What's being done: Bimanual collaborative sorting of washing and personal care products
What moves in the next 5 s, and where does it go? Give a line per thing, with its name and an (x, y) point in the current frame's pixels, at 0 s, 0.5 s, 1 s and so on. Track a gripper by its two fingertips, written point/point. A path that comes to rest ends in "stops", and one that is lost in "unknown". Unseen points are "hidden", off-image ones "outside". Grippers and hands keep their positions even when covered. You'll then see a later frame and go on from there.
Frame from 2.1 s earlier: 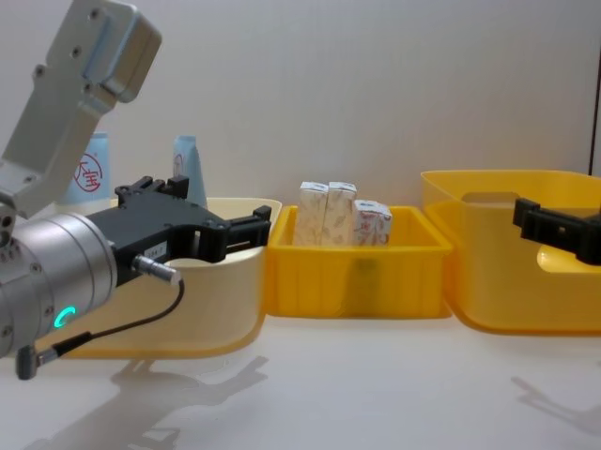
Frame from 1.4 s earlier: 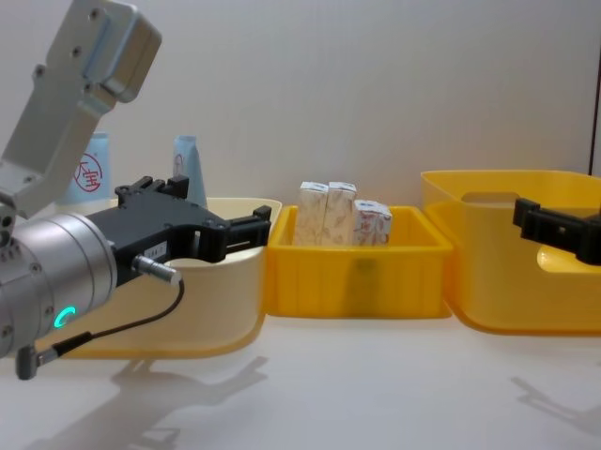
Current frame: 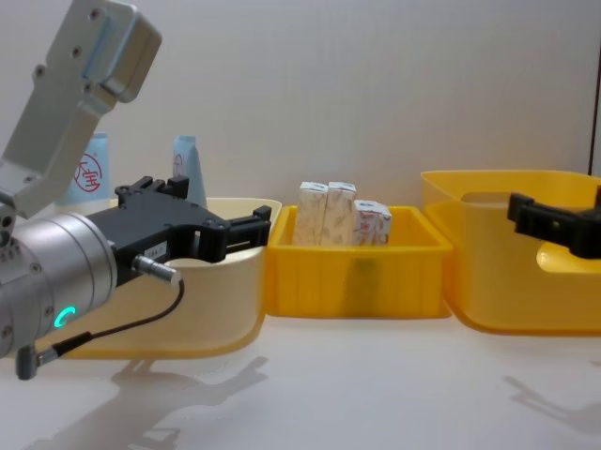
right gripper: (513, 207)/(599, 198) (422, 144)/(503, 144) (358, 110)/(435, 119) (345, 134)/(421, 149) (339, 164)/(414, 177) (332, 190)/(407, 200) (330, 209)/(399, 215) (336, 219)/(391, 221) (345, 221)/(386, 218) stops

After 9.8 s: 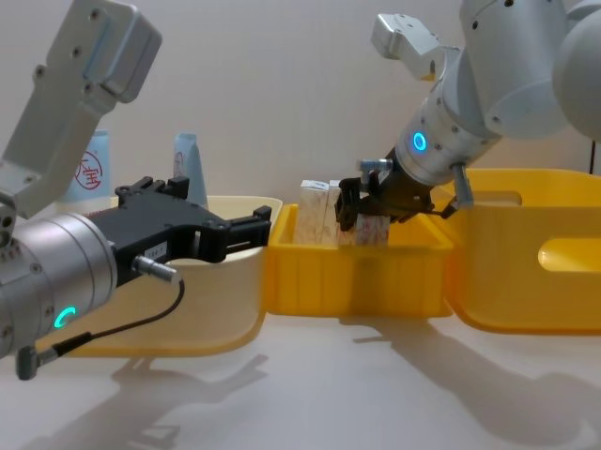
red-patterned tissue pack: (370, 244) (370, 244) (351, 202) (375, 117) (436, 65) (501, 131) hidden hidden hidden hidden hidden
left gripper: (265, 221)/(181, 188) (265, 221)/(181, 188) (265, 221)/(181, 188) (265, 221)/(181, 188) (265, 221)/(181, 188) (265, 221)/(181, 188) (265, 221)/(181, 188) (264, 203)/(181, 170) (256, 171)/(175, 141) (248, 165)/(168, 142) (244, 188)/(171, 166)
right gripper: (345, 221)/(386, 218) (344, 221)/(385, 218) (334, 173)/(373, 172) (358, 82)/(395, 80) (417, 28)/(455, 26) (479, 37)/(525, 33) (499, 61)/(566, 53) (505, 72)/(583, 61) (509, 75)/(587, 64) stops

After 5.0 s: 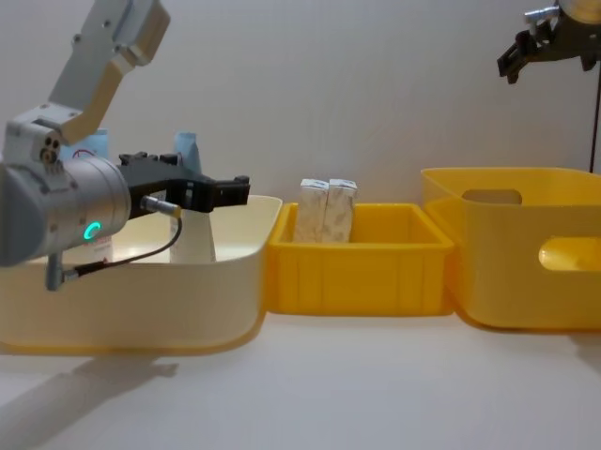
blue and white cleanser tube: (192, 223) (190, 223) (181, 222) (169, 220) (164, 220) stops
left gripper: (244, 188)/(171, 166) (223, 207)/(157, 182) (209, 211)/(151, 189) (194, 207)/(155, 193) (188, 205)/(160, 196) stops

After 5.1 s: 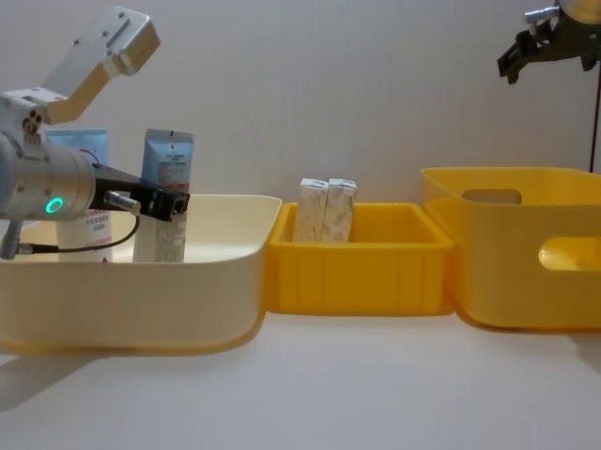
blue and white cleanser tube: (161, 220) (170, 188) (178, 155) (178, 125) (181, 92) (188, 71) (193, 51) (196, 25) (207, 18) (216, 12) (218, 16)
left gripper: (185, 203)/(164, 197) (193, 171)/(172, 166) (201, 139)/(179, 134) (200, 109)/(179, 104) (203, 78)/(182, 74) (210, 59)/(189, 54) (215, 36)/(194, 32) (220, 5)/(198, 3) (230, 2)/(208, 1) (239, 0)/(217, 0) (239, 0)/(217, 0)
right gripper: (510, 76)/(588, 65) (510, 76)/(588, 65) (510, 76)/(588, 65) (502, 69)/(579, 58) (475, 49)/(549, 40) (438, 30)/(507, 21) (399, 36)/(463, 23) (360, 54)/(420, 37) (323, 77)/(384, 59) (290, 94)/(352, 74) (294, 82)/(354, 65)

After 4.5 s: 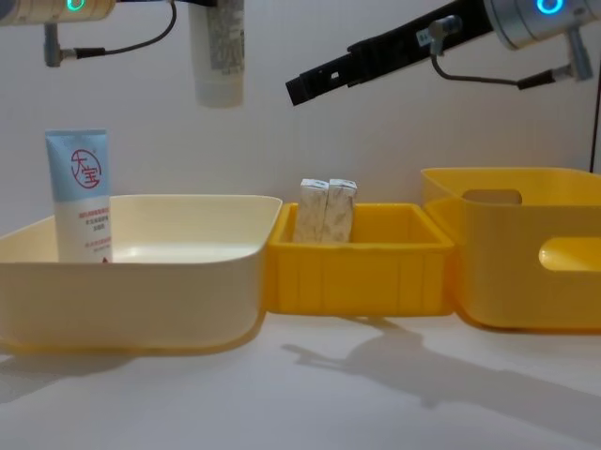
blue and white cleanser tube: (216, 12) (218, 16) (219, 20) (226, 15) (235, 10) (240, 12) (242, 13) (243, 13) (244, 11) (240, 13) (239, 15)
left gripper: (239, 0)/(217, 0) (239, 0)/(217, 0) (239, 0)/(218, 0) (244, 0)/(222, 0) (252, 0)/(230, 0) stops
right gripper: (290, 94)/(352, 74) (294, 82)/(354, 65) (297, 70)/(356, 55) (290, 68)/(347, 53) (274, 68)/(329, 53) (259, 62)/(313, 47) (242, 64)/(296, 49) (227, 65)/(276, 49) (208, 69)/(256, 51) (203, 70)/(237, 57) (202, 70)/(231, 59)

